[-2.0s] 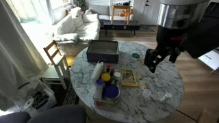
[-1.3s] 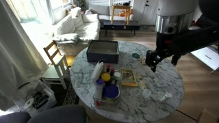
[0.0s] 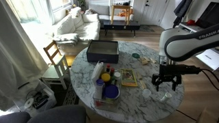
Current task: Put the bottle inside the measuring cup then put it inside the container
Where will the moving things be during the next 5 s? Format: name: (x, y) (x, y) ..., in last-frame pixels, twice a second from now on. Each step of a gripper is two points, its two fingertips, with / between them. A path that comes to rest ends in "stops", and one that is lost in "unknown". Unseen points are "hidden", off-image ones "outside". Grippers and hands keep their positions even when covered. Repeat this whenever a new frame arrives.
small white bottle: (166, 97) (166, 97) (166, 97) (166, 97) (165, 96) (164, 91) (159, 87) (154, 87) (153, 89) (151, 91) (149, 92)
gripper: (173, 90)/(158, 91) (173, 92)/(160, 93) (174, 96)/(162, 97) (172, 98)/(163, 98) (169, 97)/(164, 97) (169, 91)/(164, 91) (163, 86)/(158, 86) (158, 87)/(153, 88) (155, 88)/(150, 89) (153, 88)/(148, 89) (157, 85)/(145, 86)

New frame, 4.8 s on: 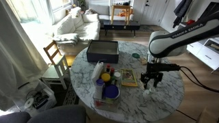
gripper: (155, 87)/(146, 88) (161, 87)/(148, 85) (170, 97)/(156, 92) (170, 98)/(156, 91) (162, 97)/(150, 89) (159, 96)/(149, 87) (157, 96)/(148, 86) (159, 99)/(150, 89) (158, 99)/(149, 89) (157, 99)/(149, 90) (155, 98)/(149, 91)

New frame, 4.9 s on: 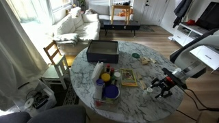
small white bottle: (148, 92) (148, 92) (148, 92) (147, 92) (147, 92) (147, 92) (147, 88) (146, 85) (144, 81) (137, 75) (130, 70)
clear plastic measuring cup: (146, 94) (146, 94) (146, 94) (146, 94) (146, 93) (146, 94) (145, 90) (144, 87) (142, 83) (136, 78) (129, 72)
gripper: (156, 98)/(149, 91) (154, 97)/(150, 91) (153, 96)/(149, 91) (152, 95)/(149, 91) (151, 95)/(149, 91) (154, 97)/(148, 89) (151, 95)/(149, 92) (150, 93)/(148, 91) (147, 82)/(145, 80) (138, 72)/(136, 70) (131, 69)/(129, 67)

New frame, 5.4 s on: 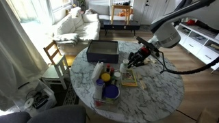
small white bottle: (125, 65) (121, 66) (119, 69) stops
clear plastic measuring cup: (123, 68) (120, 69) (118, 71) stops
gripper: (128, 69)/(126, 67) (125, 69)/(123, 67) (123, 71)/(122, 69) (123, 72)/(121, 70) (123, 72)/(121, 70) (123, 72)/(121, 69) (126, 73)/(120, 66) (128, 69)/(122, 62) (138, 57)/(129, 49) (148, 53)/(137, 46) (152, 53)/(140, 47)

